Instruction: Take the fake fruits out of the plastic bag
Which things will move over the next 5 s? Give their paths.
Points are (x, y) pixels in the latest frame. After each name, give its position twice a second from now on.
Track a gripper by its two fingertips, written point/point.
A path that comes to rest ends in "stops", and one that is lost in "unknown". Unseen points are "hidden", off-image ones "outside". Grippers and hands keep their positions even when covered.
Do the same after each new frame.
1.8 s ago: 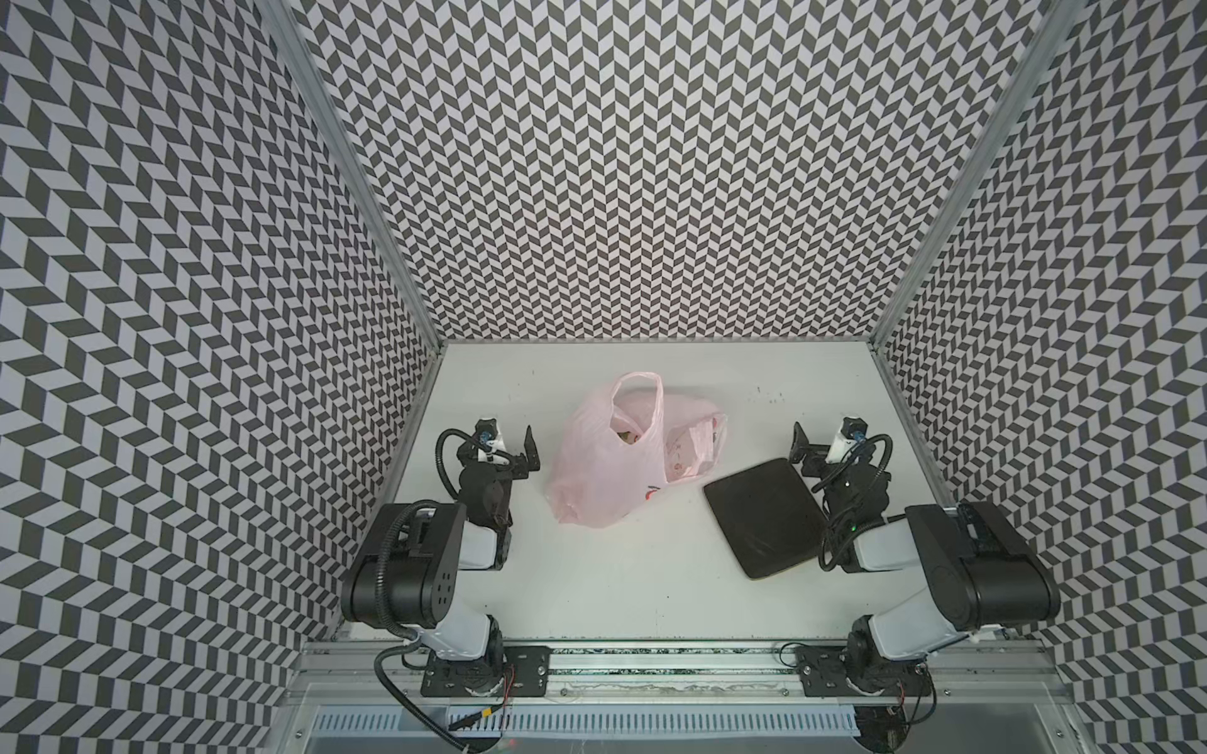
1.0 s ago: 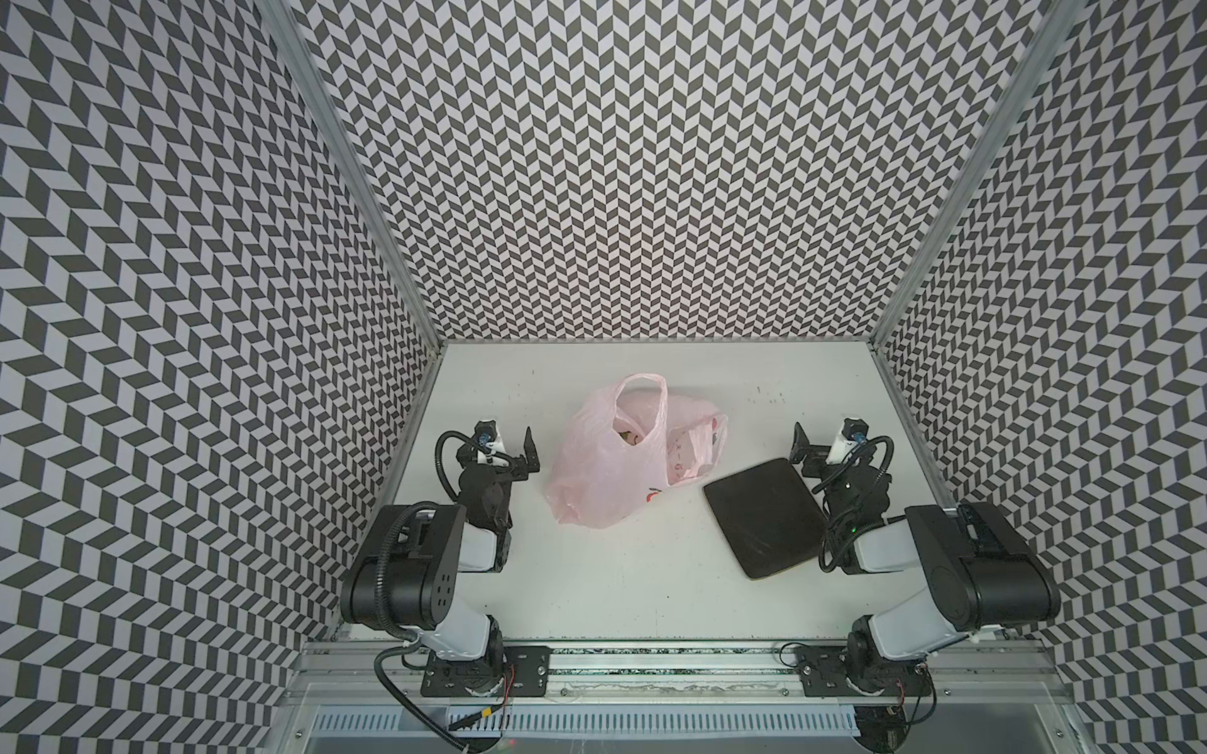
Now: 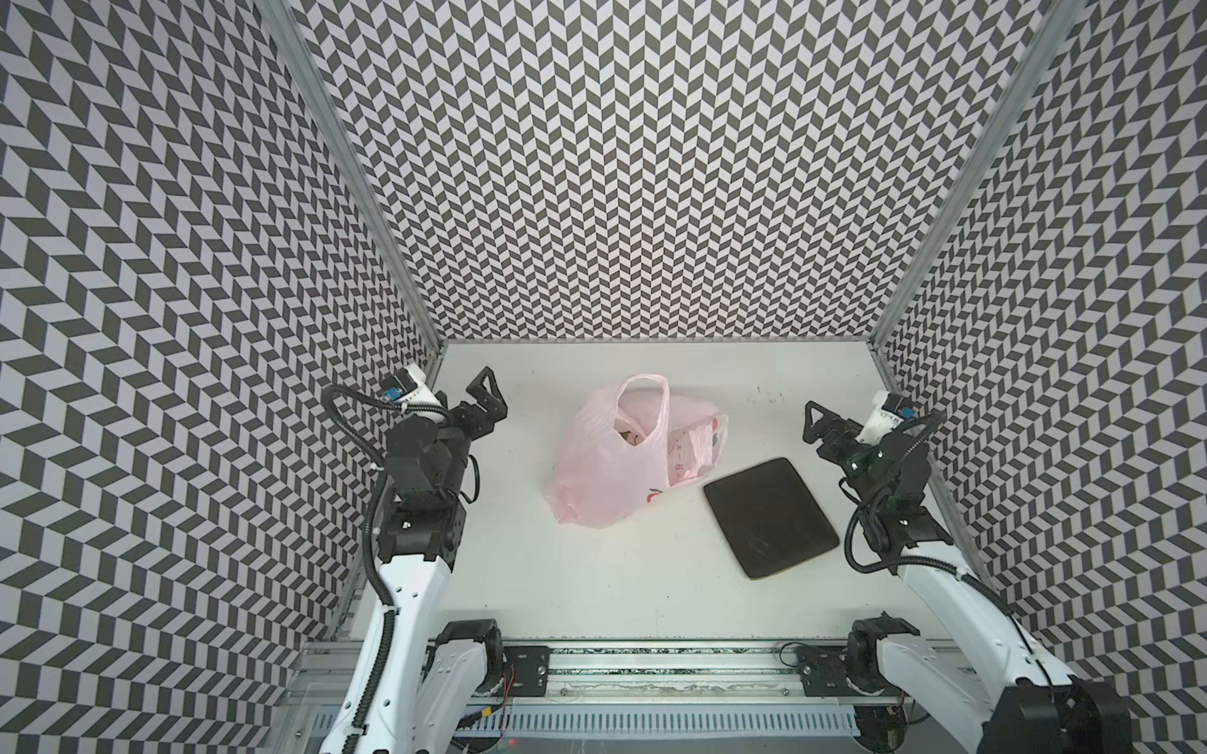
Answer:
pink plastic bag: (630, 452) (630, 452) (630, 452) (630, 454) (628, 453) (628, 454) (628, 454) (628, 457) (625, 458) (631, 443) (638, 425)
robot's left gripper: (447, 392)/(491, 370) (589, 358)/(632, 351) (650, 401)/(695, 402) (664, 401)/(674, 401) (612, 432)/(613, 432) (604, 470)/(605, 470) (606, 472)/(607, 472) (605, 471)/(606, 471) (594, 463)/(595, 464) (583, 400)/(584, 399) (579, 322)/(580, 322)
robot's right gripper: (810, 404)/(844, 421) (784, 386)/(816, 391) (784, 395)/(816, 401) (787, 395)/(820, 401) (746, 375)/(777, 366) (677, 432)/(697, 390) (692, 441)/(702, 396) (673, 442)/(676, 399) (639, 425)/(641, 414) (639, 337)/(641, 336) (684, 306)/(685, 307)

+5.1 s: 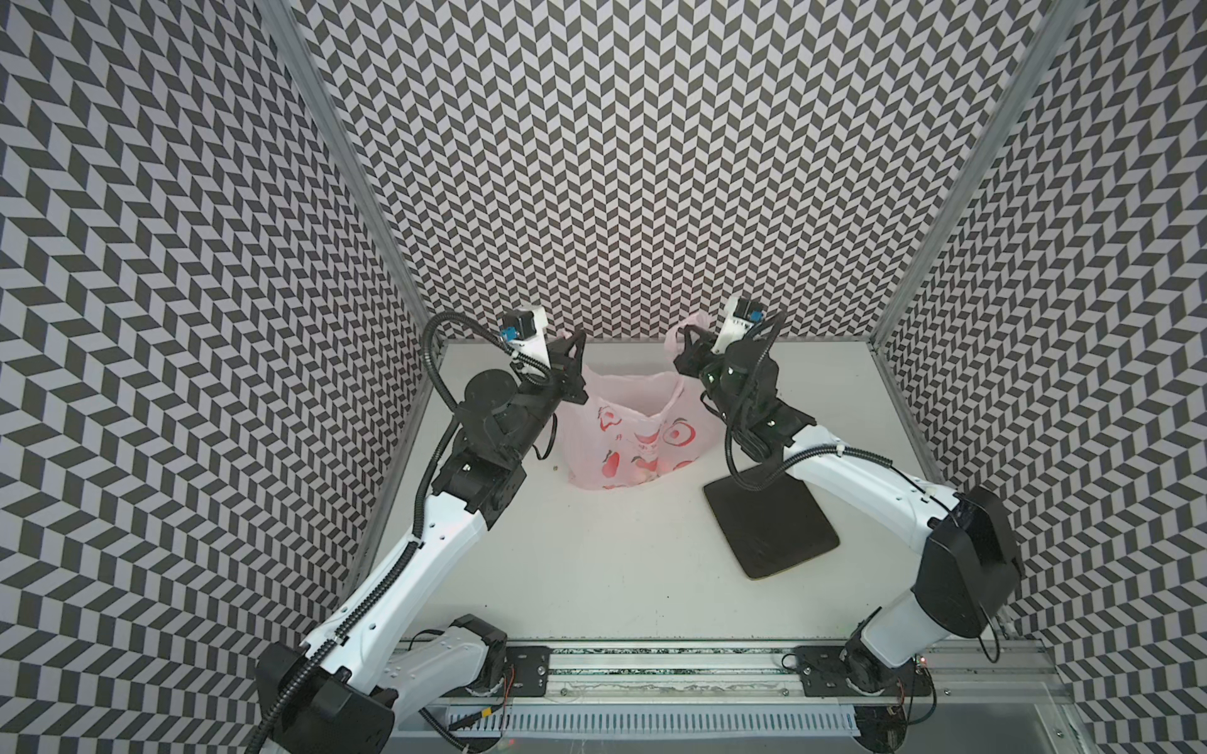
pink plastic bag: (639, 422) (649, 446) (658, 469) (656, 471) (656, 471) (650, 461) (639, 443) (637, 396) (632, 407) (657, 434) (653, 441)
small orange fake fruit: hidden hidden (662, 466) (662, 466) (662, 466) (658, 464) (652, 462) hidden hidden (631, 440) (634, 441)
robot's left gripper: (583, 333)/(584, 333) (614, 435)/(615, 436) (617, 446)/(618, 447) (615, 445)/(615, 445) (620, 445)/(621, 446) (617, 443)/(617, 443) (591, 393)/(591, 393) (573, 284)/(574, 284) (584, 338)/(584, 338) (616, 431)/(616, 431) (624, 429)/(625, 429)
robot's right gripper: (688, 325)/(689, 326) (712, 405)/(744, 403) (732, 465)/(773, 436) (706, 495)/(717, 438) (696, 529)/(688, 489) (679, 520)/(677, 508) (651, 396)/(652, 394) (693, 271)/(695, 271) (692, 346)/(693, 346) (707, 403)/(719, 407) (735, 402)/(769, 405)

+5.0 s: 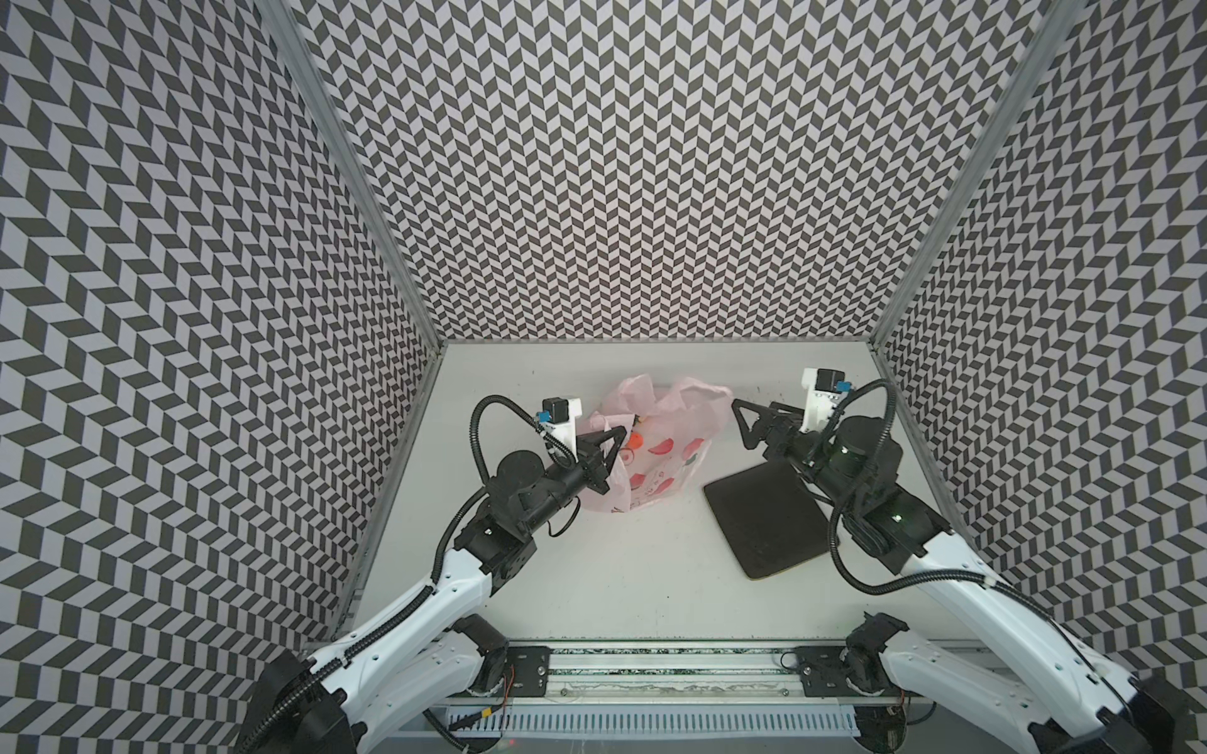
pink plastic bag: (653, 441) (644, 448) (633, 451) (630, 454) (626, 456) (624, 460) (626, 466) (621, 464) (613, 454) stops
robot's left gripper: (624, 429)/(625, 429) (621, 431)/(622, 431) (609, 444)/(609, 444) (593, 462)/(593, 462) (570, 486)/(571, 486) (565, 499)/(565, 499) (563, 502)/(564, 502) (570, 496)/(571, 496) (575, 495)/(576, 495) (573, 493)/(573, 493) (566, 490)/(566, 489)
robot's right gripper: (735, 402)/(769, 405) (699, 418)/(715, 396) (631, 469)/(639, 462) (612, 452)/(631, 446) (618, 455)/(645, 454) (620, 467)/(647, 467) (616, 465)/(643, 464) (587, 452)/(612, 465) (578, 437)/(597, 454) (582, 441)/(592, 448) (607, 455)/(617, 461)

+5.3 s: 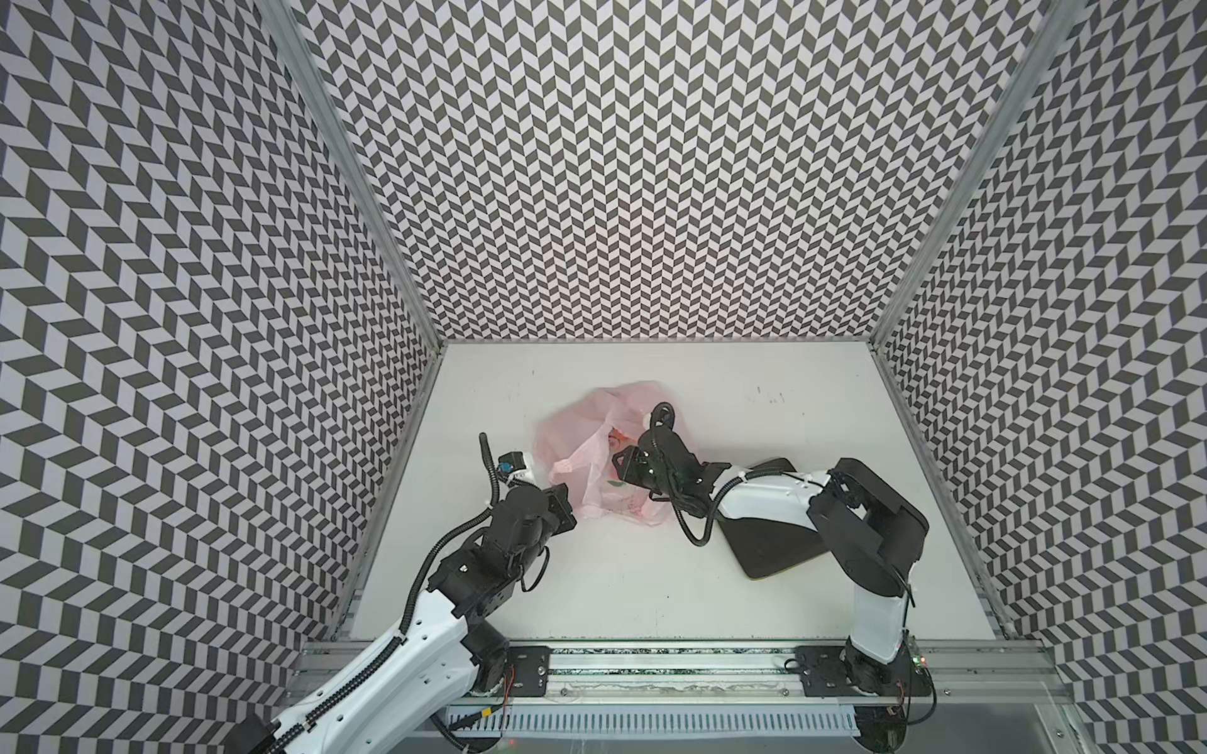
red fake strawberry: hidden hidden hidden hidden hidden hidden (631, 456) (671, 474) (712, 492) (745, 507) (746, 509)
robot's right gripper: (613, 457)/(626, 462) (581, 444)/(604, 456) (570, 434)/(592, 452) (573, 429)/(584, 440) (585, 438)/(597, 447) (602, 449)/(616, 456) (628, 448)/(643, 452) (673, 439)/(689, 441) (746, 471)/(765, 475) (737, 502)/(756, 503) (734, 509)/(764, 509)

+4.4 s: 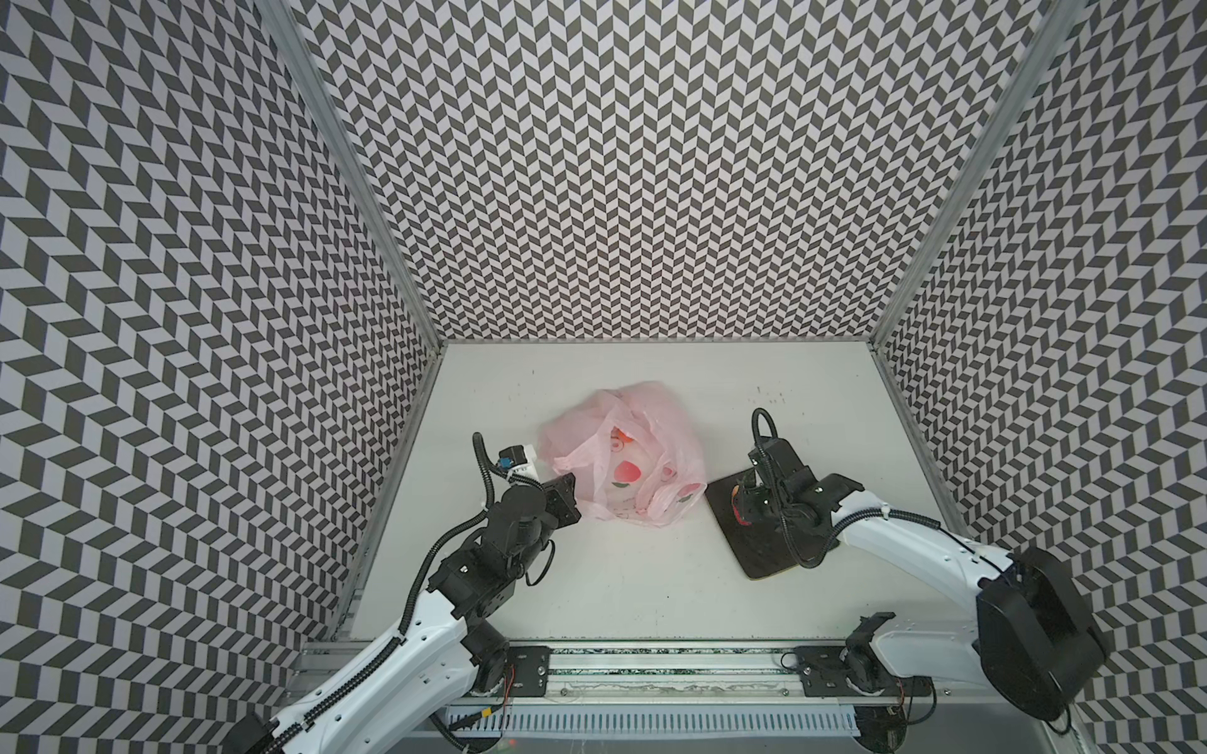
pink plastic bag: (624, 454) (624, 454) (624, 454) (623, 454) (618, 454) (615, 450) (614, 445) (608, 439) (603, 436) (608, 443) (618, 454)
robot's right gripper: (737, 501)/(756, 502) (736, 508)/(761, 508) (729, 479)/(759, 480) (655, 473)/(667, 465) (602, 454)/(614, 451) (606, 434)/(624, 432) (611, 424)/(637, 423) (602, 410)/(628, 411) (605, 410)/(618, 411) (607, 426)/(620, 426) (611, 446)/(623, 443)

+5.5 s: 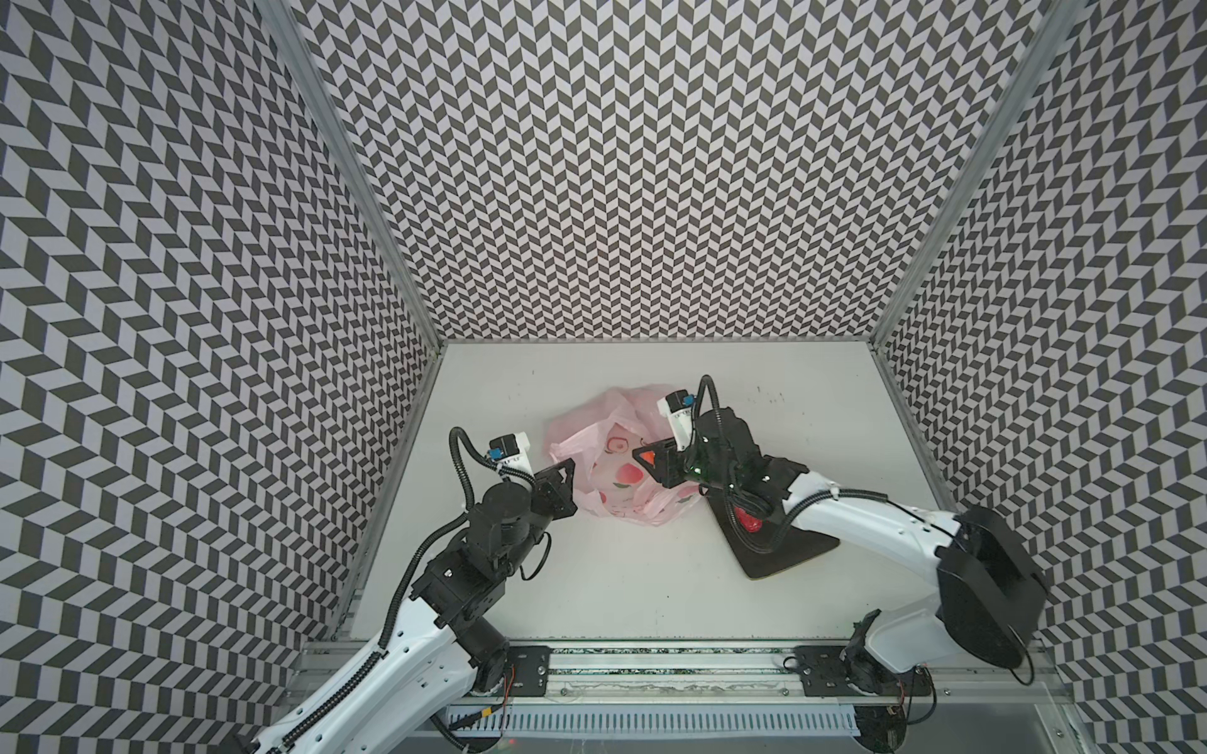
small orange fake fruit: (645, 456) hidden hidden hidden (771, 509) stops
robot's left gripper: (572, 462)/(573, 462) (575, 467)/(576, 467) (575, 468)/(576, 468) (575, 469)/(576, 468) (575, 469)/(576, 469) (566, 479)/(585, 475) (523, 481)/(566, 474) (509, 428)/(553, 400) (522, 457)/(540, 417) (539, 436)/(547, 403) (557, 436)/(564, 415)
robot's right gripper: (637, 451)/(648, 447) (760, 465)/(774, 470) (775, 501)/(789, 509) (767, 494)/(797, 512) (719, 446)/(738, 448) (623, 458)/(634, 454) (609, 452)/(624, 449) (622, 458)/(637, 457) (630, 468)/(646, 466) stops

